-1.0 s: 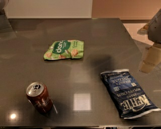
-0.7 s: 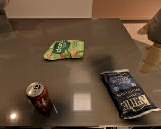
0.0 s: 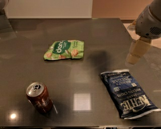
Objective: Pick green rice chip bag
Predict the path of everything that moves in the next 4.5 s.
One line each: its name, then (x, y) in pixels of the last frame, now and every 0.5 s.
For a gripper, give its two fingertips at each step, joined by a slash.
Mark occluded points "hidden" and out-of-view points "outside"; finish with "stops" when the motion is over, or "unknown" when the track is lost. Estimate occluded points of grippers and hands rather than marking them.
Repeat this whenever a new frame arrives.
green rice chip bag: (65, 50) (65, 50) (65, 50) (65, 50) (65, 50) (65, 50) (65, 50) (68, 48) (70, 43) (70, 33)
robot gripper with tan fingers: (129, 65)/(129, 28) (110, 57)/(112, 25) (96, 54)/(96, 27) (86, 54)/(85, 30) (81, 56)/(80, 34) (77, 57)/(75, 38) (75, 56)/(74, 45) (77, 50)/(76, 43) (80, 43)/(79, 37) (82, 34)/(80, 29)

